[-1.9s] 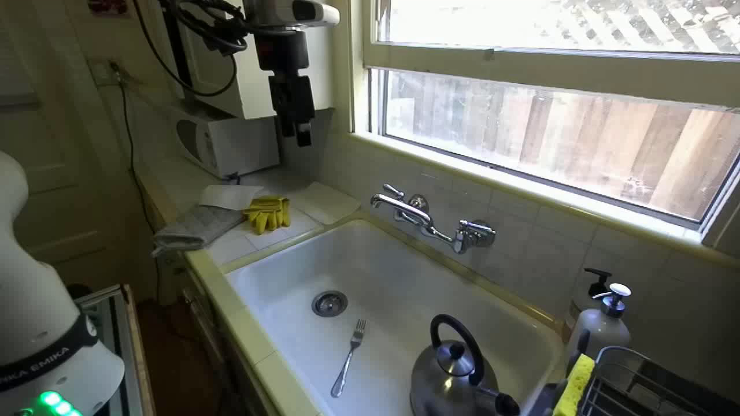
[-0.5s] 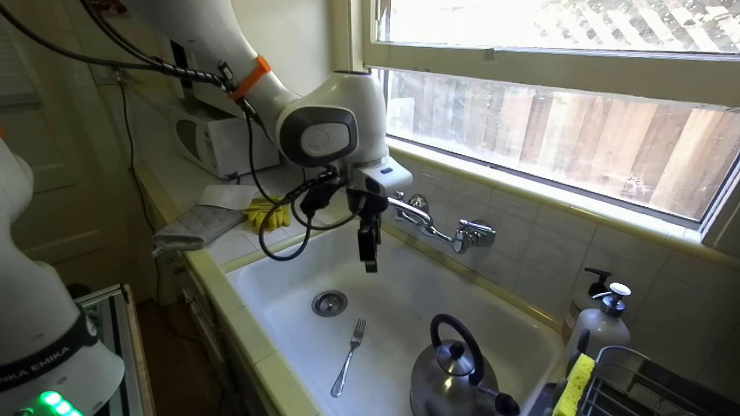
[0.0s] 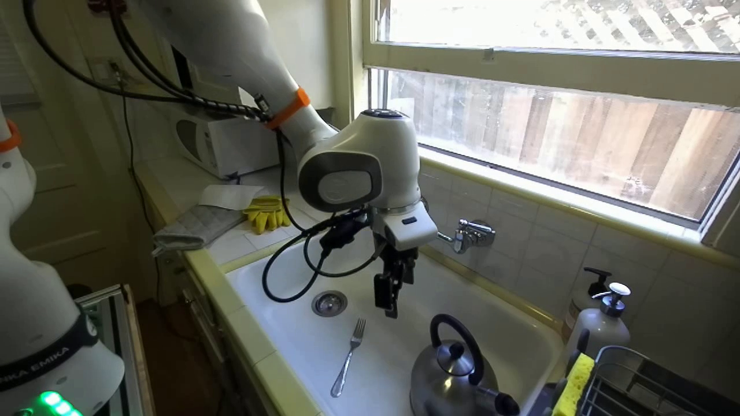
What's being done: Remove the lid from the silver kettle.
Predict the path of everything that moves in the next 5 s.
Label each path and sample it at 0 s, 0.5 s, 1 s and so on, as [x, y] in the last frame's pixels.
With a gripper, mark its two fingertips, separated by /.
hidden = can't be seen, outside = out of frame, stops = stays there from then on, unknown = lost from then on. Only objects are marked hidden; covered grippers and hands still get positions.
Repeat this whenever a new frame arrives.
gripper: [393, 316]/[407, 284] [408, 316]/[421, 283] [416, 315]/[423, 278] [413, 334]/[419, 295] [430, 335]/[427, 296] [430, 337]/[420, 301] [445, 360]/[429, 324] [456, 368]/[437, 334] [464, 364]/[444, 331] [464, 360]/[449, 332] [464, 347]/[459, 339]

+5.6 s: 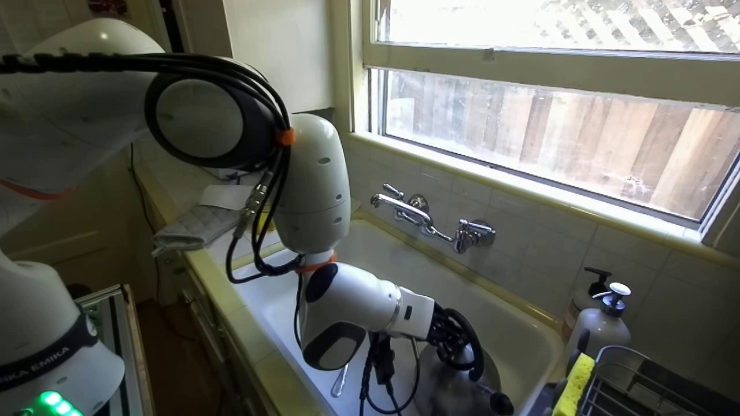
silver kettle lid with black knob: [458, 356] [461, 348] [451, 341] [430, 331] [413, 319] [405, 308] [403, 314] [405, 326] [408, 331] stops
gripper: [465, 341]/[461, 333] [464, 331]/[460, 323] [453, 330]/[449, 322] [432, 322]/[428, 315] [415, 312]/[412, 306] [407, 299]/[404, 293] [408, 307]/[404, 302] [410, 320]/[407, 315] [414, 324]/[411, 319] [419, 329]/[411, 314] [424, 327]/[409, 301]

